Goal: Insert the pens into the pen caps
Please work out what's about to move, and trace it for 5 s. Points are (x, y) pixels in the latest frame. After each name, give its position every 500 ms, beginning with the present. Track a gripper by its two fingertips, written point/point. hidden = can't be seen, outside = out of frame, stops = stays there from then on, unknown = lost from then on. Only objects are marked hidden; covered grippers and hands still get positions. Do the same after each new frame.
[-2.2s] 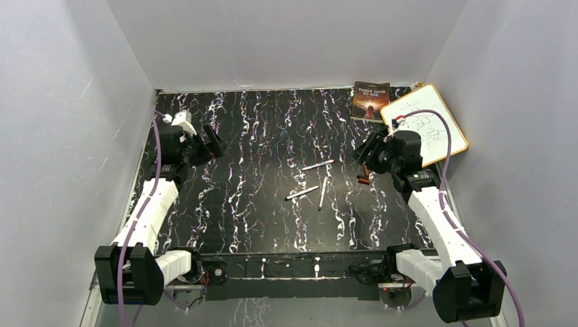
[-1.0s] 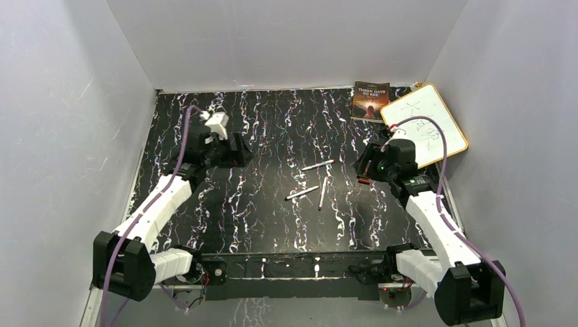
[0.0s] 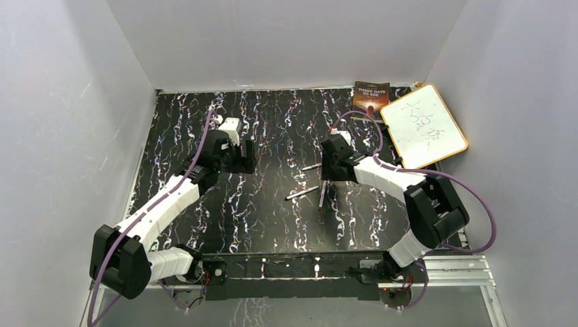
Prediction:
white pen with red tip: (322, 193) (322, 193) (323, 193) (327, 193) (323, 181) (308, 153) (300, 145) (295, 144) stops
robot's left gripper: (234, 159)/(256, 161) (234, 159)/(256, 161) (234, 159)/(256, 161) (234, 159)/(256, 161) (254, 154)/(273, 158) (280, 148)/(287, 151) (281, 143)/(285, 148) (288, 146)/(291, 151) (293, 145)/(295, 148) (296, 146)/(297, 148) (298, 146)/(298, 146)
robot's right gripper: (325, 176)/(336, 176) (322, 182)/(334, 182) (323, 184)/(331, 184) (326, 183)/(328, 183) (323, 168)/(325, 168) (303, 134)/(305, 134) (295, 128)/(296, 128) stops

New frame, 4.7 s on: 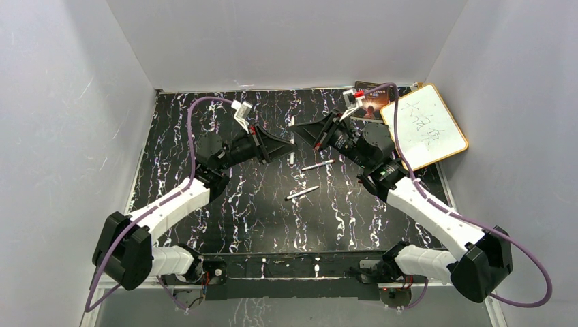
white pen with red tip: (293, 141) (296, 143) (287, 138) (281, 146) (281, 154) (280, 155) (280, 156) (278, 156) (274, 153) stops
red pen cap: hidden hidden (366, 170) (366, 170) (366, 170) hidden hidden (349, 164) (322, 182) hidden hidden
robot's left gripper: (297, 145)/(298, 146) (299, 147)/(300, 148) (284, 146)/(286, 147) (282, 151)/(284, 152) (282, 158)/(284, 159) (281, 159)/(283, 160) (281, 160)/(282, 161) (279, 159)/(280, 159) stops
robot's right gripper: (291, 126)/(293, 125) (297, 129)/(301, 127) (338, 129)/(350, 132) (364, 163)/(368, 164) (364, 167)/(374, 169) (364, 169)/(370, 170) (362, 166)/(364, 167) (338, 160)/(339, 161) (311, 193)/(313, 192) (311, 194)/(320, 189) (310, 199)/(311, 199)

